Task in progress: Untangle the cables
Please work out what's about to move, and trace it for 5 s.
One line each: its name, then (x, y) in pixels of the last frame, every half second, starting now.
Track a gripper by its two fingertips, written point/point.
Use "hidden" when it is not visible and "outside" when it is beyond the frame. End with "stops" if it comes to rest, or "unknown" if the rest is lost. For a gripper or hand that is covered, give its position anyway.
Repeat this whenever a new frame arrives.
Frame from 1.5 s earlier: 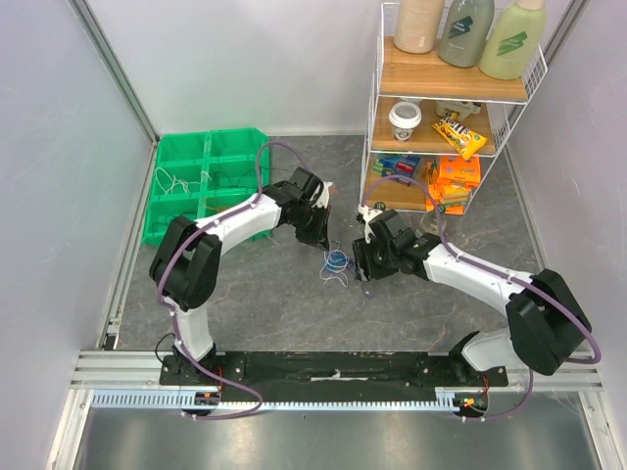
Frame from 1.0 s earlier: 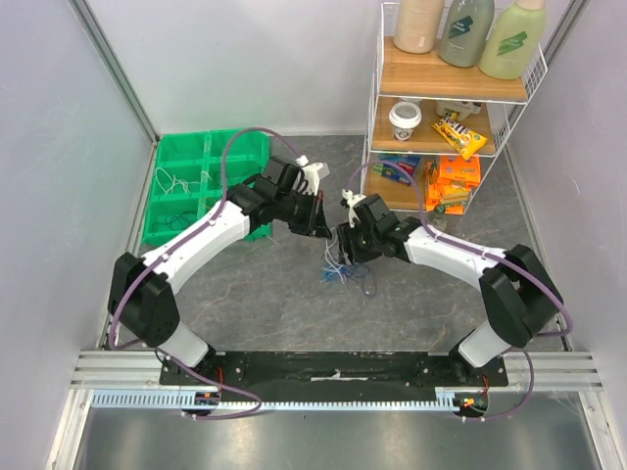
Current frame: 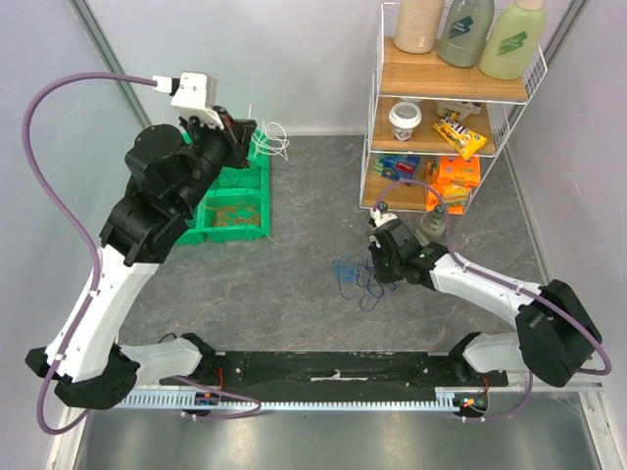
white cable: (269, 138) (218, 152) (166, 165) (171, 170) (176, 177) (180, 184) stops
light blue cable: (343, 269) (343, 269) (343, 269) (343, 269) (343, 269) (343, 269) (343, 269) (343, 269) (342, 269) (340, 269) (333, 254)
robot's left gripper: (254, 120)/(254, 120) (232, 105)/(232, 105) (148, 134)/(148, 134) (157, 160)/(157, 160) (164, 180)/(175, 158) (287, 213)/(309, 207) (340, 272)/(354, 277) (335, 264)/(353, 269) (334, 270)/(337, 271) (327, 252)/(346, 258) (333, 261)/(333, 261)
robot's right gripper: (375, 275)/(378, 274) (370, 273)/(381, 269) (379, 274)/(391, 270) (383, 274)/(396, 271) (383, 275)/(396, 272) (370, 287)/(386, 281) (384, 279)/(384, 279) (388, 280)/(388, 280) stops

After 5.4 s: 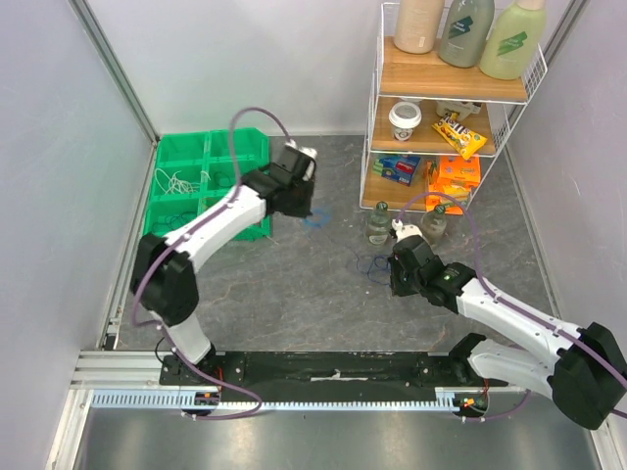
light blue cable: (315, 218) (266, 172) (237, 143) hidden hidden hidden hidden hidden hidden hidden hidden
dark blue cable: (375, 266) (379, 272) (381, 274) (381, 274) (368, 279) (351, 283) (339, 286) (339, 287) (339, 286) (340, 280) (337, 246)
dark purple cable: (378, 270) (380, 274) (381, 276) (381, 276) (368, 281) (350, 285) (339, 288) (339, 288) (339, 288) (340, 286) (336, 264)
robot's left gripper: (308, 214)/(308, 214) (254, 173)/(254, 173) (231, 139)/(231, 139) (226, 140)/(232, 134) (220, 158)/(237, 143) (297, 240)/(316, 239) (329, 277)/(346, 282) (324, 275)/(345, 282) (326, 282)/(332, 283) (335, 268)/(335, 268) (330, 228)/(330, 228)
robot's right gripper: (391, 284)/(391, 284) (397, 286)/(397, 286) (397, 287)/(397, 287) (396, 287)/(396, 287) (384, 291)/(384, 291) (348, 285)/(349, 284) (356, 289)/(365, 285) (362, 288)/(375, 284) (354, 297)/(370, 290) (352, 296)/(369, 288) (350, 289)/(370, 280)

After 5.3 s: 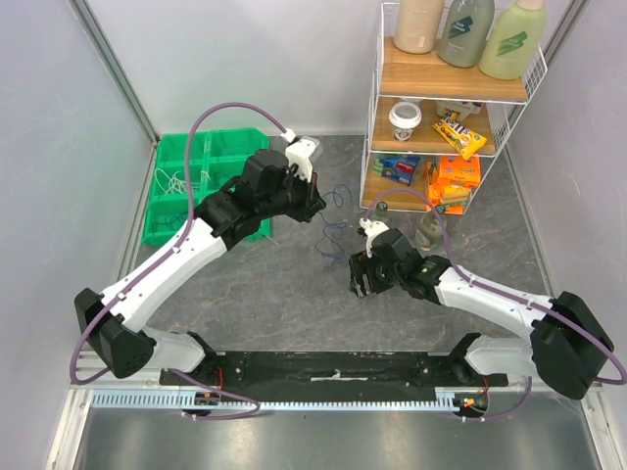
dark blue cable: (333, 217) (326, 213) (330, 204) (333, 204) (337, 200) (341, 199) (344, 198) (352, 198) (363, 199) (364, 196) (371, 172)
dark purple cable: (332, 244) (322, 249) (327, 240) (327, 242) (329, 239) (329, 241) (325, 243) (330, 244) (341, 244) (338, 246) (322, 268)
robot's left gripper: (325, 204)/(325, 204) (317, 190)/(317, 190) (320, 179)/(320, 179) (324, 179)/(324, 179) (326, 181)/(326, 181) (305, 226)/(318, 229) (316, 255)/(332, 259) (317, 254)/(317, 254) (297, 254)/(320, 260) (337, 231)/(352, 236) (310, 265)/(310, 265)
robot's right gripper: (351, 287)/(371, 278) (352, 284)/(373, 275) (341, 268)/(363, 257) (331, 237)/(353, 226) (334, 199)/(334, 199) (332, 196)/(332, 196) (336, 183)/(336, 183) (344, 179)/(344, 179) (355, 173)/(355, 173) (354, 172)/(354, 172) (366, 161)/(366, 161)

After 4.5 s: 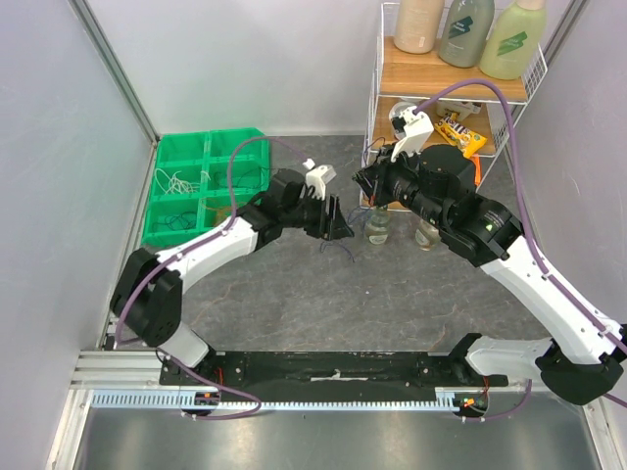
dark blue cable: (364, 196) (371, 170) (370, 166) (367, 178) (371, 183) (371, 184) (370, 184) (371, 184) (374, 182) (377, 181) (372, 189)
dark purple cable: (338, 247) (320, 270) (308, 280) (302, 280) (302, 280) (295, 263) (271, 214) (191, 170) (170, 186) (177, 217) (177, 220)
robot's left gripper: (341, 229)/(352, 233) (305, 271)/(305, 271) (283, 270)/(306, 274) (288, 271)/(314, 277) (267, 275)/(295, 280) (291, 276)/(291, 276) (261, 234)/(261, 234) (180, 185)/(180, 185) (155, 189)/(155, 189) (167, 224)/(167, 224) (160, 223)/(174, 198)
robot's right gripper: (354, 172)/(354, 172) (369, 158)/(369, 158) (374, 158)/(374, 158) (375, 162)/(375, 162) (376, 163)/(376, 163) (377, 163)/(377, 163) (377, 163)/(377, 163) (377, 164)/(377, 164) (382, 163)/(382, 163) (385, 163)/(385, 163) (373, 169)/(373, 169)

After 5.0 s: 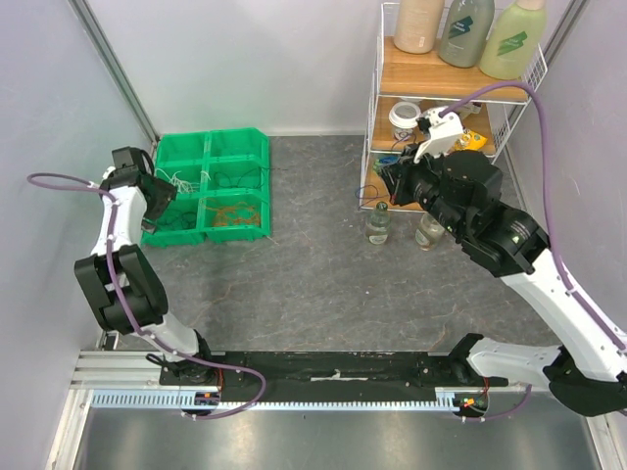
dark blue cable: (374, 184) (348, 238) (326, 286) (323, 299) (321, 299) (310, 247) (251, 159) (209, 136) (191, 135) (187, 148) (186, 151)
robot's left gripper: (159, 226)/(172, 201) (236, 206)/(258, 195) (282, 229)/(302, 228) (308, 276)/(334, 287) (307, 290)/(324, 300) (302, 247)/(302, 247) (236, 154)/(236, 154) (199, 138)/(199, 138) (188, 139)/(188, 139) (182, 153)/(182, 153) (181, 155)/(181, 155)
robot's right gripper: (378, 167)/(378, 167) (322, 228)/(322, 228) (324, 271)/(340, 260) (369, 242)/(395, 235) (374, 250)/(400, 244) (391, 219)/(421, 214) (392, 208)/(423, 200) (393, 204)/(424, 196) (390, 202)/(421, 195) (394, 202)/(424, 195) (390, 205)/(419, 198)

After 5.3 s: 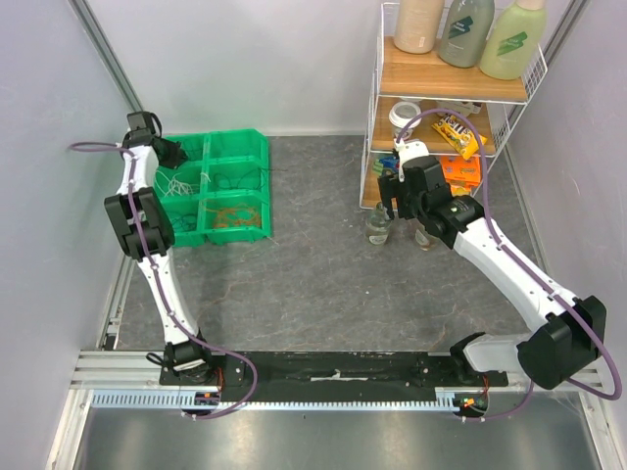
white cable: (179, 187) (181, 207) (186, 219) (187, 223) (187, 223) (187, 223) (187, 223) hidden hidden (190, 235) (190, 235)
dark blue cable: (187, 155) (190, 170) (199, 179) (199, 168) (200, 165) (223, 163) (251, 163) (269, 175) (268, 185) (258, 185) (230, 166)
dark purple cable: (178, 223) (184, 245) (191, 257) (193, 262) (193, 262) (193, 262) (193, 262) hidden hidden (181, 278) (181, 278)
green compartment bin: (209, 188) (212, 205) (219, 216) (221, 220) (221, 220) (221, 220) (221, 220) (222, 225) (221, 235) (219, 241) (219, 241)
robot's left gripper: (186, 159)/(186, 159) (191, 174)/(191, 174) (201, 188)/(201, 188) (199, 173)/(199, 173) (195, 166)/(195, 166) (219, 165)/(219, 165) (252, 170)/(252, 170) (267, 188)/(267, 188) (259, 208)/(259, 208) (251, 181)/(251, 181) (224, 166)/(224, 166)
robot's right gripper: (389, 204)/(418, 196) (391, 204)/(421, 196) (396, 212)/(426, 205) (391, 220)/(420, 213) (391, 219)/(419, 211) (391, 219)/(420, 211) (396, 220)/(426, 212) (397, 223)/(426, 215) (394, 228)/(423, 221) stops

